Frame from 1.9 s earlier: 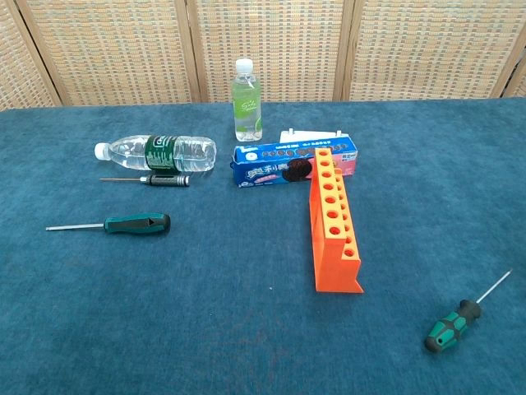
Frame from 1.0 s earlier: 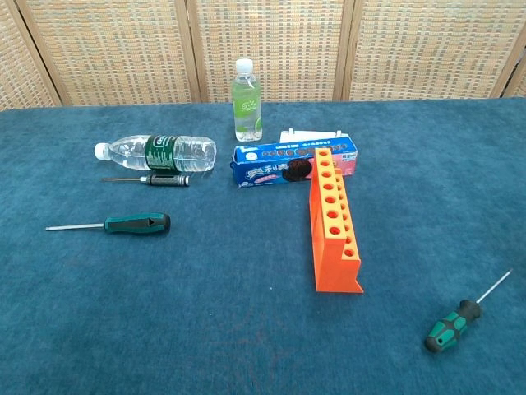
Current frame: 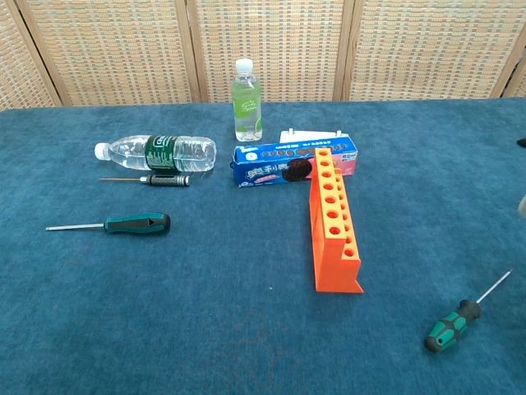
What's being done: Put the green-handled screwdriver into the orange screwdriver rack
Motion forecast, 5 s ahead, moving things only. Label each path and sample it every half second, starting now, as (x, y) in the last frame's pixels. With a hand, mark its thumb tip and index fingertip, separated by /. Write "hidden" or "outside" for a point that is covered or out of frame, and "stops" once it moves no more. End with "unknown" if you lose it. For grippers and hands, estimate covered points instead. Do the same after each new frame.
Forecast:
green and black screwdriver: (459, 321) (459, 321) (459, 321) (459, 321) (459, 321) (459, 321) (459, 321) (465, 328) (457, 288) (456, 213) (457, 131)
five-fingered robot hand: (524, 259)/(521, 214) (519, 305)/(496, 259) (488, 336)/(462, 292) (471, 339)/(445, 297) (464, 343)/(439, 304) (459, 347)/(434, 309) (459, 355)/(434, 317) (457, 357)/(442, 324) (447, 311)/(441, 278) (445, 226)/(445, 194) (444, 133)/(452, 104)

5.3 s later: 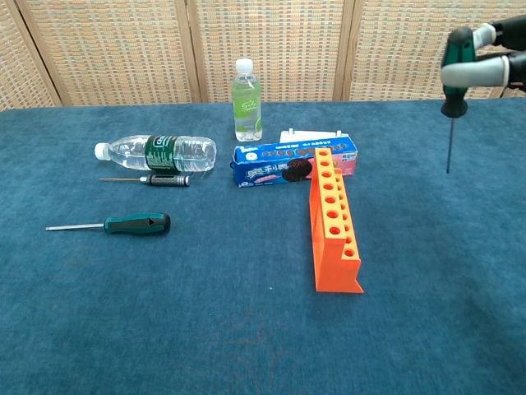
green and black screwdriver: (456, 81) (429, 59) (401, 67) (374, 66) (351, 61) (339, 64) (337, 69) (342, 86) (344, 72) (352, 69) (354, 86)
five-fingered robot hand: (443, 76)/(455, 52) (417, 45)/(431, 35) (390, 47)/(404, 46) (364, 43)/(378, 45) (341, 38)/(354, 41) (329, 41)/(343, 45) (327, 47)/(341, 50) (334, 67)/(347, 68) (334, 49)/(348, 52) (342, 47)/(356, 50) (346, 64)/(359, 67)

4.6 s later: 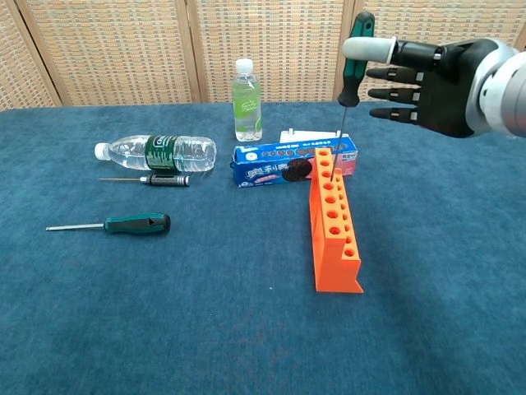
green and black screwdriver: (353, 70) (355, 90) (352, 120) (346, 148) (342, 171) (344, 175) (346, 174) (345, 175) (339, 176) (328, 175) (327, 174)
orange screwdriver rack: (334, 227) (334, 227) (333, 229) (332, 234) stops
five-fingered robot hand: (344, 48)/(358, 51) (347, 68)/(360, 71) (346, 101)/(359, 103) (342, 132)/(356, 130) (339, 137)/(350, 136) (343, 129)/(345, 127) (354, 126)/(351, 120) (350, 125)/(343, 120) (343, 130)/(334, 123) (330, 120)/(323, 114) (337, 110)/(330, 103)

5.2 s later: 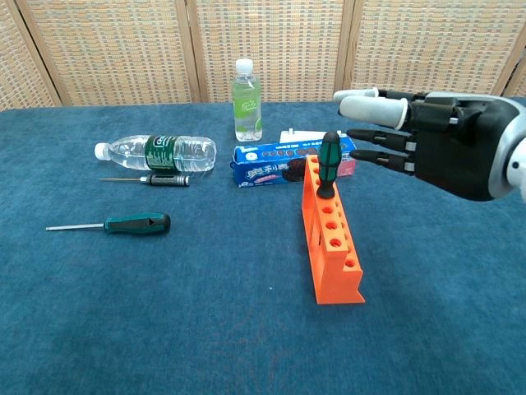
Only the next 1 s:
five-fingered robot hand: (341, 106)/(334, 98) (411, 141)/(398, 106) (524, 152)/(515, 111)

